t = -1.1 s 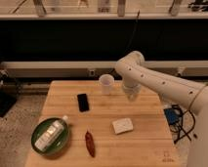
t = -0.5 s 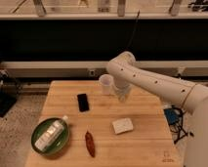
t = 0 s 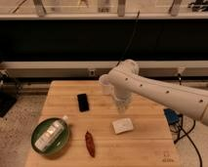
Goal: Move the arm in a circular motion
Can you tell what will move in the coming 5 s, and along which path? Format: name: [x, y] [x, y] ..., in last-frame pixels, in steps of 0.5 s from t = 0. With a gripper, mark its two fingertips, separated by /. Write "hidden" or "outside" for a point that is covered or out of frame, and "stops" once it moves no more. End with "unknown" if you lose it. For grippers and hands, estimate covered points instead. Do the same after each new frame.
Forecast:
robot's right gripper: [122, 115]/[120, 116] [135, 119]/[133, 120] [155, 116]/[152, 116] [156, 104]/[153, 104] [140, 98]/[138, 98] [121, 97]/[119, 97] [110, 108]/[108, 108] [114, 125]/[112, 125] [138, 126]/[136, 127] [152, 116]/[150, 116] [147, 105]/[145, 105]

